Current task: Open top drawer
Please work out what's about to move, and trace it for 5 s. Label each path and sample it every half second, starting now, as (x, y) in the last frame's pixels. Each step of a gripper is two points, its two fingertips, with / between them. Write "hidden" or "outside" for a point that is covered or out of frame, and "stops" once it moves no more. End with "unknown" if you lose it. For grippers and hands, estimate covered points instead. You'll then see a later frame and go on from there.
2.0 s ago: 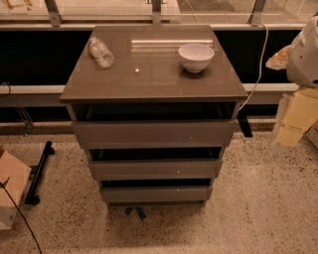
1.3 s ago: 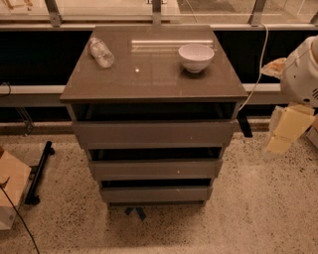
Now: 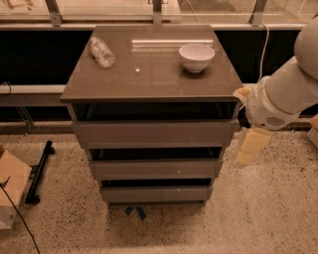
robot gripper with yellow fingers: (234, 93)/(238, 166) (224, 101)/(224, 167) (215, 104)/(210, 166) (209, 107)/(203, 164) (205, 111)/(197, 162) (202, 113)/(193, 160) (202, 115)/(193, 159) (201, 117)/(193, 153) (201, 122)/(194, 143) (200, 124)/(196, 139) (200, 125)/(196, 138)

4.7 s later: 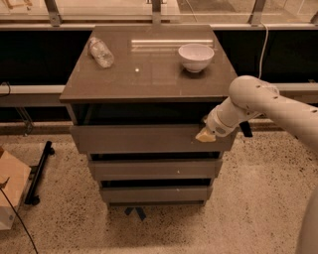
grey top drawer: (154, 129) (154, 131) (154, 132) (154, 133) (154, 135) (154, 136) (154, 141) (154, 143) (154, 145) (154, 146) (155, 149)
robot gripper with yellow fingers: (200, 125)/(196, 138) (200, 126)/(196, 139) (199, 126)/(195, 148) (199, 128)/(195, 156) (199, 131)/(195, 155) (199, 135)/(196, 155) (199, 145)/(198, 160) (199, 148)/(198, 165) (200, 151)/(199, 170) (203, 148)/(199, 187) (207, 148)/(203, 195)

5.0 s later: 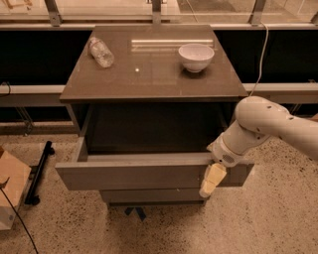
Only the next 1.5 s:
grey top drawer: (155, 149) (155, 152) (155, 155) (155, 157)
robot gripper with yellow fingers: (207, 148)/(203, 195) (208, 156)/(205, 199) (208, 165)/(205, 197) (207, 171)/(204, 193)

